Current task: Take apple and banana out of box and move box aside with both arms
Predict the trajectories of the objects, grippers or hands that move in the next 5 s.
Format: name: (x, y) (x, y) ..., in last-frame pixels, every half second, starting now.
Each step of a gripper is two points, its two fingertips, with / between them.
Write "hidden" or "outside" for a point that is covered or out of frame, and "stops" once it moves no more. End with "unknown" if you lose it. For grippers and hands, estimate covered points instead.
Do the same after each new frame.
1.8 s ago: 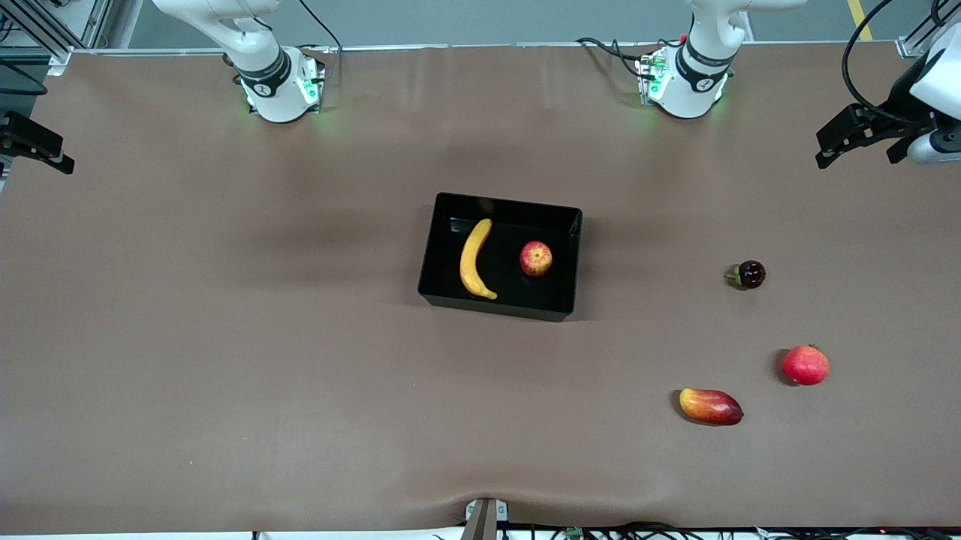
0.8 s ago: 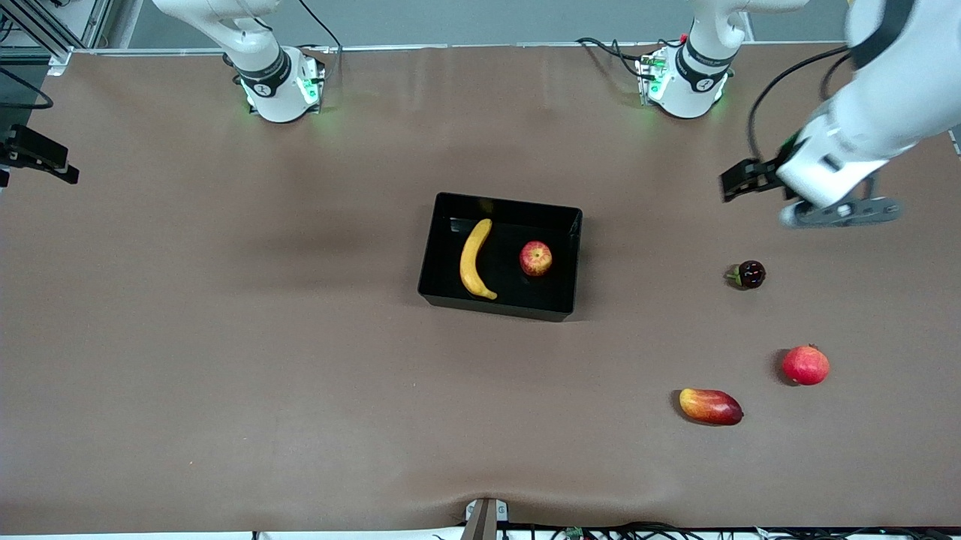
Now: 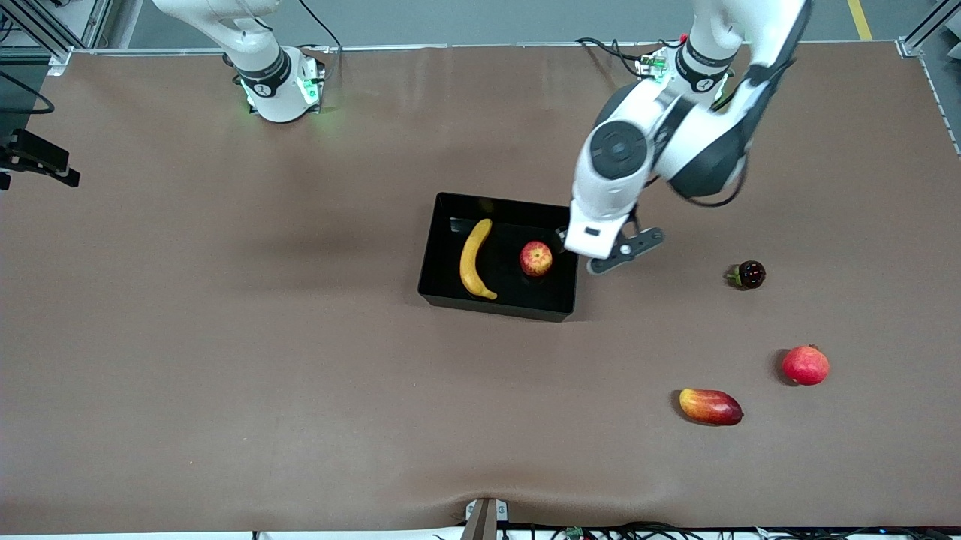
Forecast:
red-yellow apple: (536, 258) (536, 258) hidden hidden hidden hidden (664, 321) (695, 329) (725, 337) (747, 342) (748, 341)
robot's left gripper: (570, 247)/(611, 226) (533, 267)/(565, 241) (521, 273)/(550, 246) (518, 273)/(545, 248) (516, 278)/(538, 260) (564, 297)/(594, 278) (671, 330)/(703, 315) (735, 335)/(765, 322) (734, 345)/(760, 333) (736, 349)/(767, 336) (713, 331)/(758, 320)

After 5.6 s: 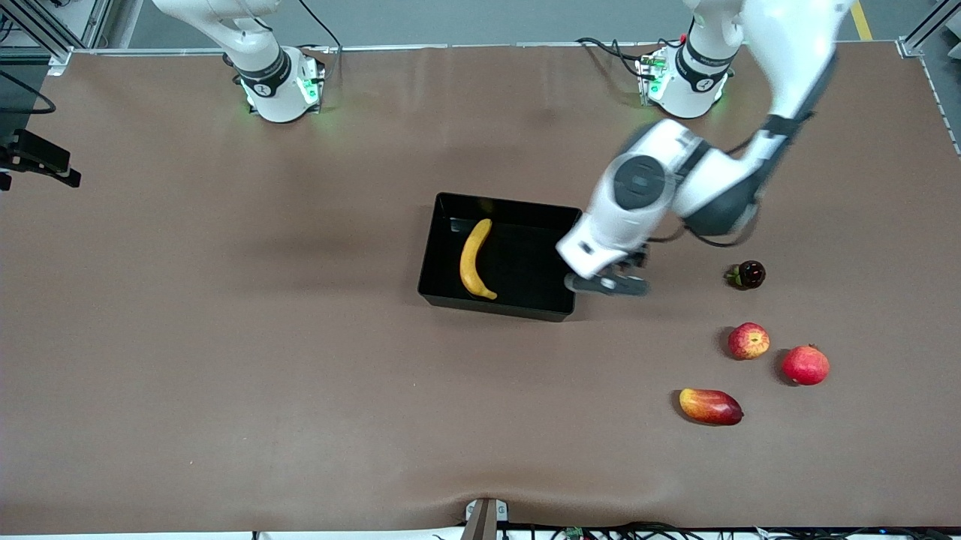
yellow banana: (475, 260) (475, 260) (475, 260) (475, 260) (475, 260) (474, 260) (470, 261) (478, 252) (569, 284) (659, 315) (686, 320)
robot's left gripper: (574, 264)/(619, 267) (489, 234)/(531, 237) (463, 252)/(502, 251) (453, 255)/(491, 255) (455, 258)/(490, 259) (459, 260)/(474, 261) (455, 263)/(471, 263) (458, 251)/(475, 252) (547, 272)/(566, 275) (644, 296)/(662, 301) (671, 304)/(688, 309)
robot's right gripper: (12, 184)/(76, 181) (11, 184)/(76, 181) (11, 184)/(76, 181) (13, 185)/(78, 183) (23, 193)/(86, 190) (50, 212)/(108, 209) (101, 212)/(149, 205) (224, 226)/(271, 220) (290, 244)/(333, 244) (376, 243)/(417, 243) (416, 239)/(449, 241)

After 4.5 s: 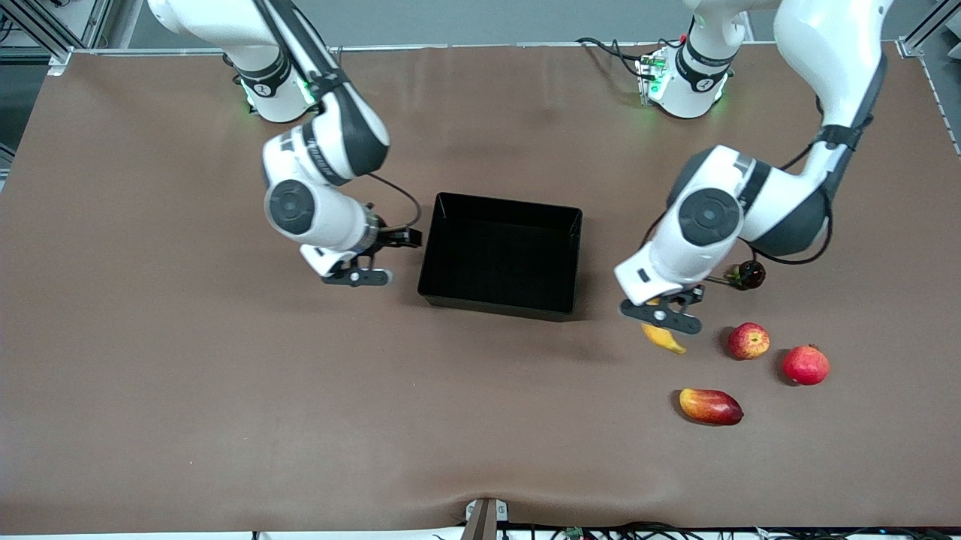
yellow banana: (658, 315) (686, 319) stops
black rectangular box: (500, 256) (500, 256) (500, 256) (477, 268) (366, 287) (266, 292) (228, 287) stops
robot's left gripper: (642, 296)/(660, 301) (670, 304)/(688, 308) (674, 309)/(690, 314) (667, 316)/(682, 321) (677, 317)/(703, 326) (696, 311)/(743, 319) (720, 285)/(775, 280) (786, 250)/(851, 236) (795, 222)/(862, 208) (826, 190)/(894, 176) (847, 172)/(914, 160)
robot's right gripper: (374, 243)/(415, 243) (415, 239)/(449, 241) (427, 245)/(432, 245) (405, 251)/(407, 252) (290, 269)/(292, 270) (186, 282)/(188, 282) (152, 281)/(153, 281) (140, 280)/(159, 280) (89, 305)/(136, 290) (31, 220)/(98, 199) (33, 165)/(97, 152)

